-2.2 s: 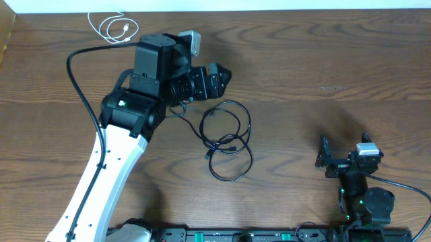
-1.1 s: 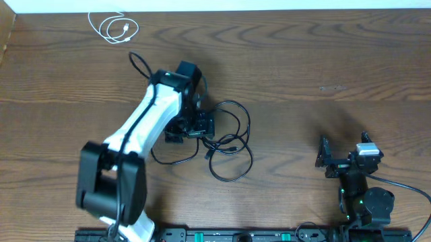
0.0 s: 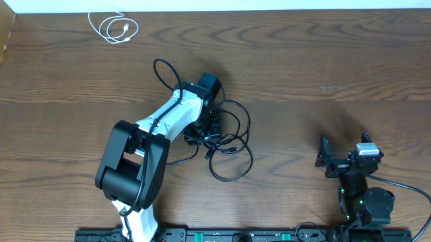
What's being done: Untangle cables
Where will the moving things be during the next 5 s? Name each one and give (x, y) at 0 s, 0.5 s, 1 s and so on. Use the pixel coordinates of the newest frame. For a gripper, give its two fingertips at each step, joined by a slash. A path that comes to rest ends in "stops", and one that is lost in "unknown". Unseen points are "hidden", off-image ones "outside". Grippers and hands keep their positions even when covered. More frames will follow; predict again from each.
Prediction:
thick black cable: (225, 128) (229, 134) (244, 121) (251, 116) (248, 124) (239, 127) (227, 128) stops
thin black cable: (203, 147) (203, 151) (218, 141) (230, 135) (228, 140) (210, 156) stops
robot's left gripper: (201, 143)/(217, 141) (207, 145)/(208, 144) (222, 113)/(224, 113) (221, 115)/(223, 114) (223, 121)/(224, 121) (233, 110)/(242, 108) (221, 118)/(234, 116) (233, 139)/(251, 143) (241, 149)/(257, 156) (246, 145)/(260, 152) (249, 152)/(250, 152)

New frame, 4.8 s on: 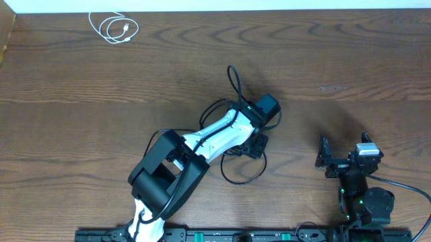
thick black cable: (226, 126) (227, 125) (240, 103) (224, 91) (215, 90) (210, 87) (209, 86) (211, 86) (212, 86) (214, 88) (230, 98)
robot's left gripper: (245, 149)/(255, 154) (258, 139)/(259, 139) (267, 73)/(268, 74) (221, 43)/(221, 44) (213, 32)/(213, 32) (195, 17)/(194, 17) (194, 11)/(194, 10) (199, 10)/(199, 10) (199, 10)/(198, 10) (199, 10)/(198, 10) (189, 39)/(201, 29)
robot's right gripper: (324, 134)/(362, 133) (324, 134)/(362, 133) (324, 134)/(362, 133) (324, 134)/(362, 133) (314, 137)/(348, 132) (298, 161)/(315, 136) (284, 135)/(298, 116) (234, 146)/(256, 121) (210, 138)/(232, 118) (217, 120)/(217, 120) (239, 91)/(239, 91)

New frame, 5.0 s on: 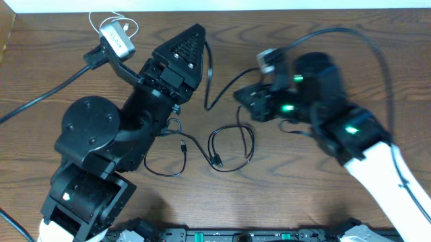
thick black cable: (230, 98) (269, 91) (283, 73) (281, 77) (279, 82) (275, 90) (274, 92) (249, 96) (233, 97) (222, 95) (211, 94)
thin black cable: (201, 151) (203, 152) (208, 157) stops
robot's left gripper: (189, 39)/(201, 29) (176, 73)/(202, 64) (211, 92)/(240, 99) (247, 91)/(269, 122) (258, 86)/(275, 110) (263, 87)/(272, 101) (266, 91)/(267, 93) (238, 72)/(240, 72) (202, 59)/(204, 59) (187, 68)/(189, 68) (175, 71)/(176, 71)
robot's right gripper: (239, 91)/(239, 91) (253, 48)/(253, 48) (285, 15)/(285, 15) (281, 15)/(281, 15) (273, 26)/(273, 26) (267, 34)/(267, 34) (266, 36)/(263, 42) (280, 72)/(301, 93) (281, 93)/(311, 108) (259, 70)/(279, 82) (259, 87)/(274, 118)

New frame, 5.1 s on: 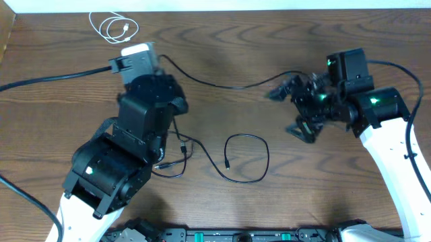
thick black cable: (209, 94) (168, 107) (175, 85) (198, 61) (161, 58) (130, 42) (97, 68) (75, 77) (68, 93) (67, 96) (67, 96)
robot's left gripper: (158, 71)/(160, 71) (133, 73)/(134, 72) (160, 40)/(162, 40) (157, 13)/(159, 13) outside outside (46, 14)/(47, 13) (5, 62)/(6, 61) outside/(7, 54) (13, 104)/(35, 81) (44, 145)/(59, 120)
robot's right gripper: (270, 98)/(289, 128) (314, 100)/(340, 128) stops

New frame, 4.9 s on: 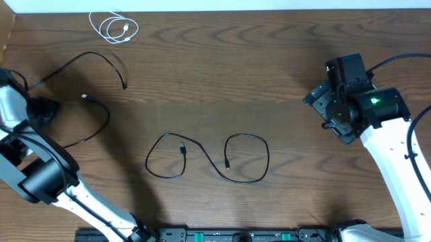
thick black cable: (67, 96) (67, 96) (69, 93) (79, 72) (82, 63) (82, 63) (82, 63) (81, 63) (75, 65) (72, 74) (73, 80)
robot's left gripper: (38, 139)/(54, 114) (52, 152)/(64, 128) (62, 141)/(65, 133) (55, 90)/(55, 86) (39, 91)/(41, 77) (80, 60)/(89, 47) (116, 59)/(135, 54) (117, 66)/(119, 66) (75, 62)/(76, 62) (47, 102)/(48, 100) (45, 100)/(65, 77)

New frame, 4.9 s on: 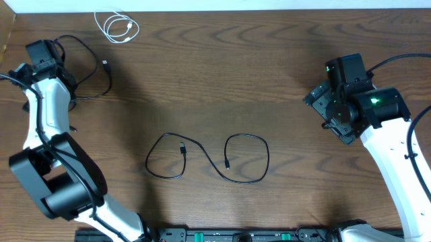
robot's left gripper: (37, 112)/(57, 91) (78, 55)/(98, 34) (120, 63)/(141, 48) (176, 103)/(204, 101) (196, 149)/(224, 150) (193, 171)/(218, 165) (189, 172)/(213, 165) (189, 171)/(214, 164) stops

